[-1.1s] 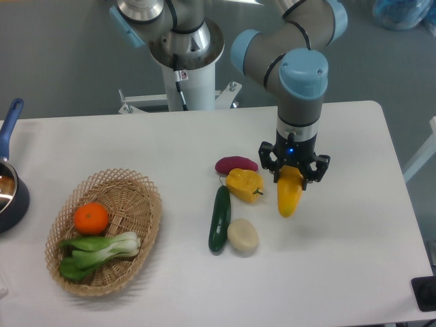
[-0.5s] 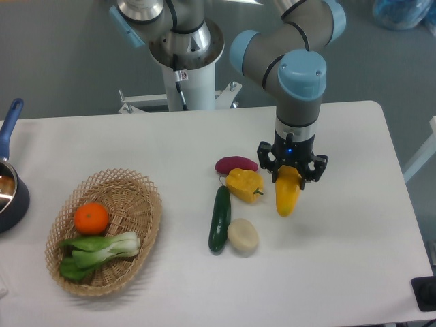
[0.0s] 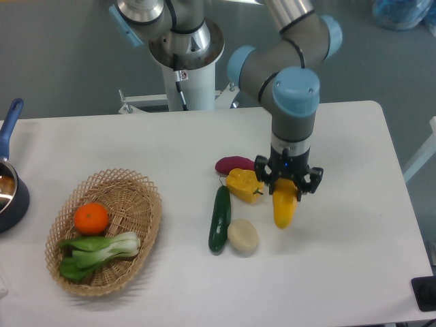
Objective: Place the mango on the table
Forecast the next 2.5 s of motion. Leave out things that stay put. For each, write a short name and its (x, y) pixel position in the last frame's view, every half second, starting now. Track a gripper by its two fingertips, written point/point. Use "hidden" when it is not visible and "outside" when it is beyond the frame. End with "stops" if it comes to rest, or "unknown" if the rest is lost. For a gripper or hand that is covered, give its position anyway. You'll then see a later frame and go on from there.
yellow mango: (285, 202) (281, 227) (279, 230) (279, 232) stops
gripper: (293, 198)/(277, 194) (288, 222)/(272, 220) (296, 228)/(259, 224) (306, 217)/(267, 214) (330, 206)/(288, 205) (338, 191)/(297, 179)

